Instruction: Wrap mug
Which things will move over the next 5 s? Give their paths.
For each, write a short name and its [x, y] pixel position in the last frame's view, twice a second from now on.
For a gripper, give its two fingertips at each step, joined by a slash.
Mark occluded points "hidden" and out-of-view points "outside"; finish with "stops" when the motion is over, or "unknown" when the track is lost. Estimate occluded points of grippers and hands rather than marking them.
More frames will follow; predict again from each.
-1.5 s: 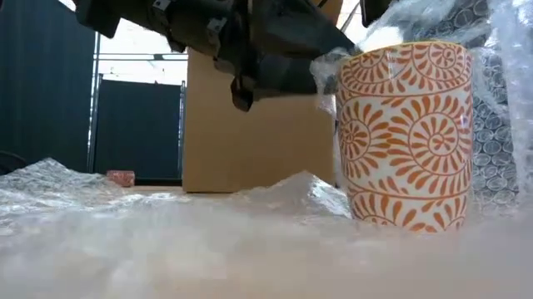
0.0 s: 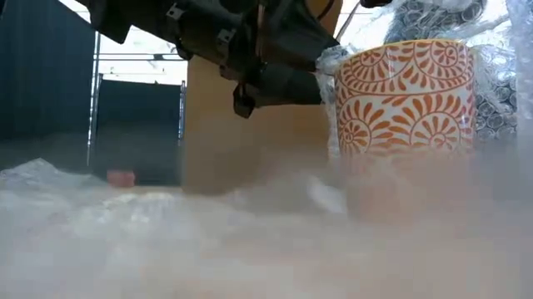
orange patterned mug: [406, 135] [409, 133] [412, 130] [416, 127] [430, 122] [436, 119] [427, 121] [419, 123] [419, 119] stops
bubble wrap sheet: [308, 191] [298, 181] [289, 172] [279, 162] [279, 144] [280, 138] [281, 152] [283, 166] [285, 168] stops
left gripper: [366, 82]/[361, 94] [362, 80]/[356, 92] [357, 77]/[351, 89] [352, 75]/[346, 87] [327, 134]/[317, 143] [309, 168]/[297, 178] [302, 163]/[289, 180] [294, 159]/[281, 182] [320, 115]/[310, 131] [344, 73]/[336, 83] [358, 41]/[351, 55]

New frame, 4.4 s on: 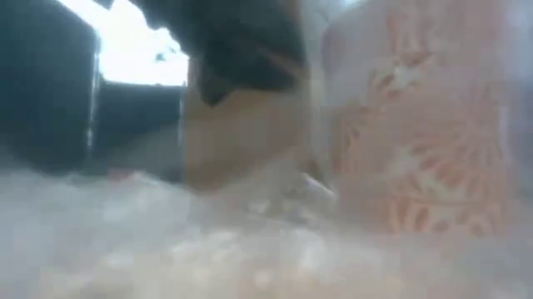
orange patterned mug: [419, 116] [421, 116] [422, 117] [424, 118] [426, 119] [429, 119] [433, 119] [436, 119] [439, 117] [446, 114] [444, 117]
left gripper: [341, 81]/[333, 90] [356, 42]/[350, 55] [366, 34]/[357, 54] [376, 26]/[365, 54] [385, 11]/[369, 52] [388, 5]/[370, 52] [390, 2]/[370, 51] [390, 2]/[370, 51] [389, 3]/[369, 51] [388, 4]/[368, 50] [370, 20]/[357, 50]

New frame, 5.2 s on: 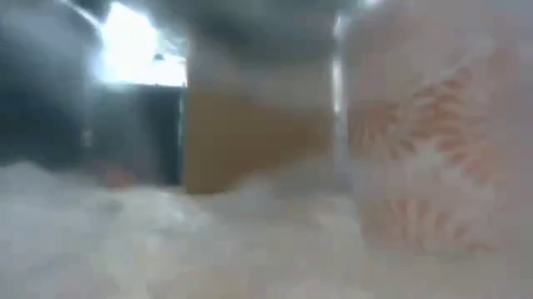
orange patterned mug: [441, 120] [440, 125] [440, 125] [441, 127] [435, 130] [433, 130] [433, 130] [431, 130] [425, 131] stops
bubble wrap sheet: [287, 170] [287, 170] [287, 170] [287, 170] [304, 197] [308, 203] [308, 203] [310, 200] [307, 187] [311, 190] [316, 195]
left gripper: [359, 31]/[350, 50] [283, 51]/[273, 64] [277, 177]/[269, 187] [350, 158]/[346, 176] [359, 151]/[361, 178] [299, 118]/[300, 143] [200, 117]/[202, 130] [73, 167]/[75, 166] [4, 197]/[0, 192] [18, 206]/[23, 199] [26, 197]/[39, 190]
right gripper: outside outside outside outside [471, 54]/[483, 54] [482, 54]/[495, 54] [491, 54]/[503, 54] [484, 54]/[496, 54] [468, 55]/[481, 55] [461, 56]/[473, 56] [458, 56]/[471, 56]

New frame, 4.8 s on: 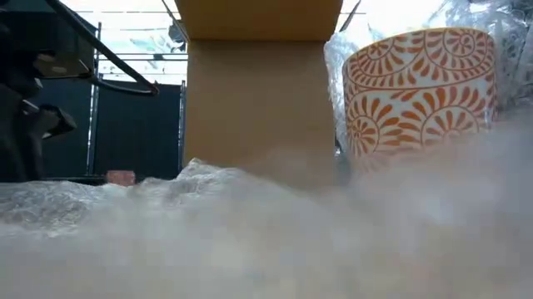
bubble wrap sheet: [316, 195] [316, 195] [316, 195] [311, 186] [330, 168] [365, 142] [401, 117] [391, 114] [381, 117] [408, 120] [409, 120]
left gripper: [29, 211]/[40, 204] [21, 176]/[37, 169] [57, 153]/[67, 149] [19, 185]/[29, 180] outside outside outside outside outside [358, 15]/[347, 27] [370, 6]/[356, 21]

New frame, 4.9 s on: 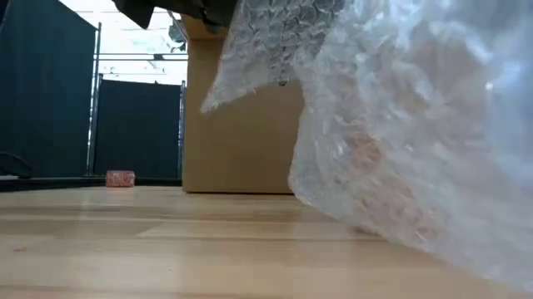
orange patterned mug: [413, 134] [418, 133] [422, 133] [422, 134] [420, 137] [415, 139] [414, 142] [430, 145] [429, 147] [424, 149] [424, 145]
bubble wrap sheet: [408, 120] [411, 120] [416, 121] [423, 127] [428, 133] [426, 134] [422, 133] [428, 135] [431, 136] stops
left gripper: [371, 7]/[358, 21] [366, 3]/[346, 21] [318, 46]/[301, 68] [367, 47]/[346, 71] [433, 38]/[396, 63] [442, 43]/[395, 70] [441, 44]/[391, 70] [428, 49]/[391, 73] [417, 49]/[384, 74] [407, 50]/[378, 77] [400, 54]/[376, 82]
right gripper: [453, 56]/[466, 56] [453, 56]/[466, 56] [453, 56]/[466, 56] [453, 56]/[466, 56] outside outside outside [411, 46]/[446, 58] [399, 46]/[438, 67] [386, 35]/[426, 65] outside

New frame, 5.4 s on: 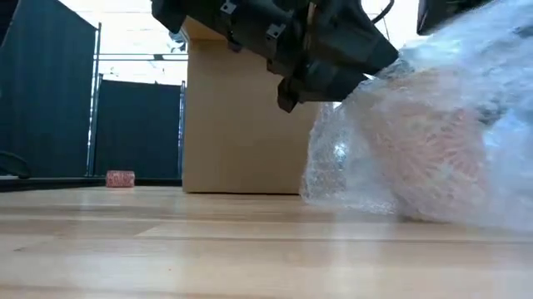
orange patterned mug: [423, 145] [386, 145] [379, 145] [380, 145] [385, 145] [392, 145] [398, 145] [408, 142] [414, 142] stops
bubble wrap sheet: [435, 133] [421, 135] [418, 134] [420, 134] [422, 133] [423, 131] [423, 131] [427, 131] [435, 129] stops
left gripper: [399, 56]/[376, 84] [395, 56]/[375, 80] [397, 55]/[377, 80] [398, 55]/[377, 80] [399, 55]/[377, 80] [400, 56]/[376, 80] [399, 57]/[374, 79] [393, 23]/[375, 43] [399, 31]/[369, 47] [403, 52]/[363, 66] [406, 52]/[365, 66]
right gripper: [420, 33]/[446, 40] [407, 51]/[428, 59] [405, 54]/[426, 62] [406, 54]/[426, 62] [402, 51]/[422, 59] [399, 48]/[417, 55] [397, 50]/[414, 55] [407, 61]/[427, 65] [411, 62]/[428, 66] [406, 60]/[421, 65] [400, 54]/[415, 60]

